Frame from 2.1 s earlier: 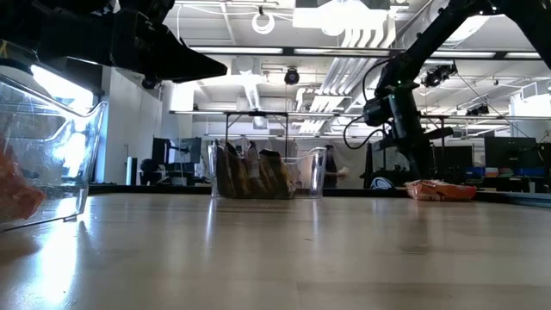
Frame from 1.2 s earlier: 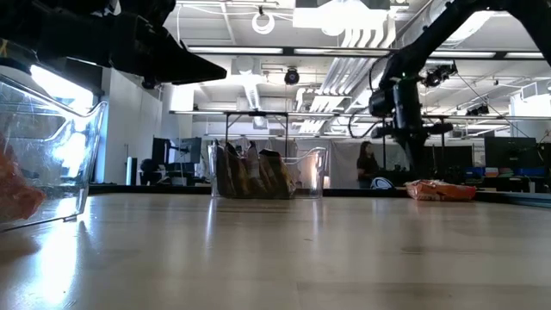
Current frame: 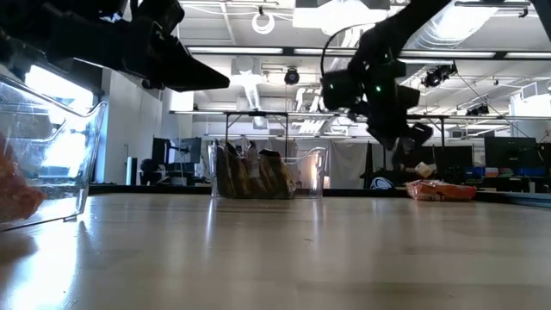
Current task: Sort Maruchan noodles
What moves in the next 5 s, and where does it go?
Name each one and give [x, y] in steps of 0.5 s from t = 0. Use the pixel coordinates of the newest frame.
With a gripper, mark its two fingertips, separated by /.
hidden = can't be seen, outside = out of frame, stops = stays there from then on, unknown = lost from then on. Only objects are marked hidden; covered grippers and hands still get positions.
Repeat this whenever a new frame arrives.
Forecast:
orange Maruchan noodle packet: [441, 190] [441, 190] [445, 190] [449, 190] [445, 192] [429, 194] [406, 194] [384, 194] [370, 196] [345, 197] [330, 197]
clear plastic bin with orange packets: [36, 155] [36, 155] [36, 155] [36, 155] [36, 155] [36, 155] [36, 155] [36, 155] [37, 155] [66, 153] [84, 152]
robot's left gripper: [230, 83]/[229, 81] [229, 85]/[228, 84] [229, 85]/[228, 84] [229, 85]/[228, 84] [229, 86]/[228, 84] [228, 87]/[227, 86] [224, 88]/[221, 86] [204, 111]/[198, 109] [205, 115]/[198, 112] [246, 140]/[245, 136] [245, 116]/[243, 111]
robot's right gripper: [389, 147]/[389, 147] [416, 173]/[416, 173] [432, 187]/[432, 187] [450, 199]/[450, 199] [440, 206]/[440, 206] [438, 170]/[438, 170] [417, 148]/[417, 148] [374, 187]/[374, 187] [361, 149]/[361, 149] [365, 190]/[365, 190] [337, 176]/[337, 176]

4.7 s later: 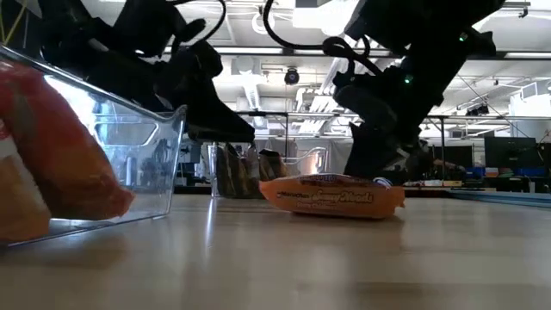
orange Maruchan noodle packet: [332, 196] [329, 197] [329, 197] [329, 197] [329, 197] [330, 196] [324, 180] [315, 159] [299, 153] [260, 193] [260, 193]
robot's left gripper: [253, 140]/[253, 135] [215, 136]/[211, 132] [176, 116]/[174, 114] [229, 101]/[229, 99] [278, 159]/[280, 149] [295, 190]/[298, 183] [303, 201]/[302, 200] [313, 162]/[313, 162] [294, 70]/[294, 70] [261, 35]/[261, 34] [272, 150]/[269, 154]
robot's right gripper: [348, 189]/[348, 189] [331, 163]/[331, 163] [342, 162]/[342, 162] [399, 175]/[399, 175] [389, 175]/[389, 175] [382, 177]/[382, 177] [378, 173]/[378, 173] [391, 127]/[391, 127] [387, 123]/[387, 123] [346, 116]/[348, 118] [346, 118]/[351, 123]

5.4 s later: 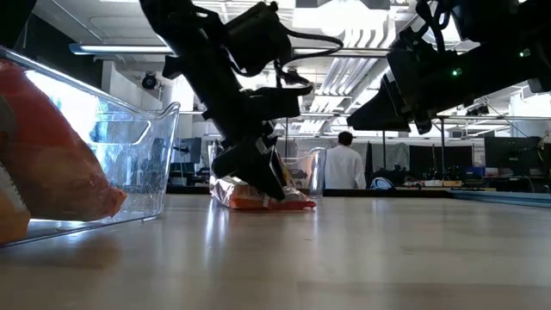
orange Maruchan noodle packet: [260, 193] [247, 183] [247, 91] hidden hidden hidden hidden [220, 4] [232, 20] [239, 55] [241, 62]
robot's left gripper: [280, 191]/[277, 203] [264, 193]/[264, 194] [270, 74]/[270, 74] outside outside outside outside outside outside [210, 4]/outside [238, 16]/[226, 13]
robot's right gripper: [347, 122]/[352, 126] [350, 128]/[353, 131] [348, 119]/[350, 123] [317, 22]/[309, 42] outside outside outside outside [259, 7]/[258, 15] [262, 44]/[265, 49] [263, 48]/[266, 53]

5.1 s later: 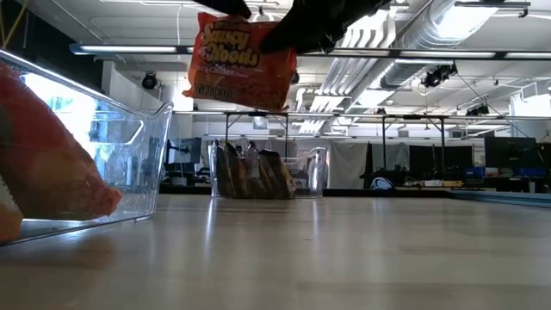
orange Maruchan noodle packet: [242, 63] [238, 67] [234, 66] [100, 5] [75, 52] [80, 93] [83, 113] [78, 127] [70, 141] [41, 136] [34, 134]
clear plastic bin with orange packets: [75, 152] [75, 152] [75, 152] [75, 152] [75, 152] [75, 152] [74, 152] [71, 151] [66, 151] [53, 151] [50, 152]
robot's left gripper: [250, 15]/[239, 14] [261, 57]/[249, 56] [244, 61]/[238, 61] outside [70, 49]/[49, 44] [65, 95]/[43, 91] [72, 113]/[52, 111] [67, 116]/[34, 111] [49, 116]/[2, 107] outside outside
robot's right gripper: [264, 49]/[266, 53] [260, 51]/[263, 55] [259, 49]/[263, 53] [306, 24]/[310, 27] [326, 39]/[328, 39] [325, 37]/[326, 38] [325, 38]/[326, 38] [326, 39]/[328, 40] [327, 40]/[328, 41] [328, 42]/[329, 42] [330, 44]/[330, 44]

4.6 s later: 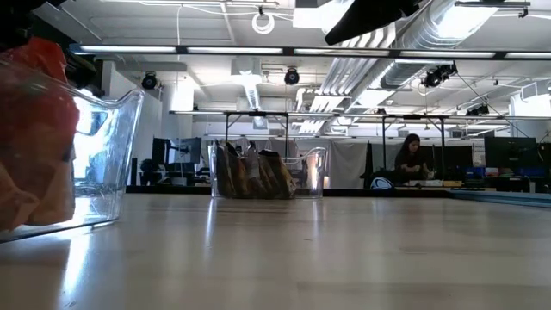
orange Maruchan noodle packet: [34, 134] [34, 134] [33, 134] [33, 134] [46, 136] [73, 143] [98, 148] stops
clear plastic bin with orange packets: [50, 152] [50, 152] [50, 152] [51, 152] [59, 153] [72, 156] [83, 158] stops
robot's left gripper: outside [1, 108]/outside outside [81, 100]/[74, 97] [96, 124]/[95, 124] [122, 132]/[122, 132] [147, 50]/[147, 50] [175, 35]/[175, 35] [178, 35]/[178, 35] [158, 45]/[158, 45] [137, 47]/[137, 47]
robot's right gripper: [328, 42]/[328, 42] [330, 44]/[330, 44] [330, 45]/[330, 45] [331, 46]/[331, 46] [332, 47]/[332, 47] [336, 51]/[335, 51] [321, 62]/[321, 62] [291, 70]/[291, 70] [366, 65]/[366, 65] [411, 55]/[411, 55] [430, 39]/[430, 39]

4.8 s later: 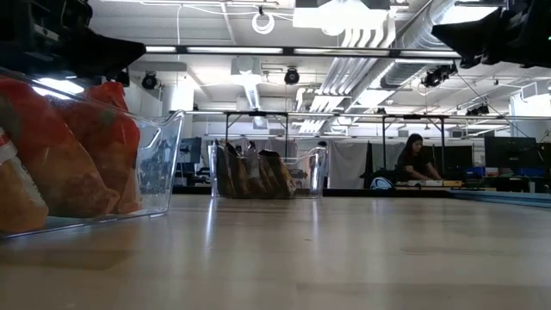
robot's left gripper: [146, 48]/[146, 48] [133, 50]/[133, 50] [134, 61]/[134, 61] [143, 73]/[143, 73] stops
robot's right gripper: [431, 30]/[431, 30] [426, 53]/[426, 53] [422, 65]/[422, 65] [422, 85]/[422, 85] stops

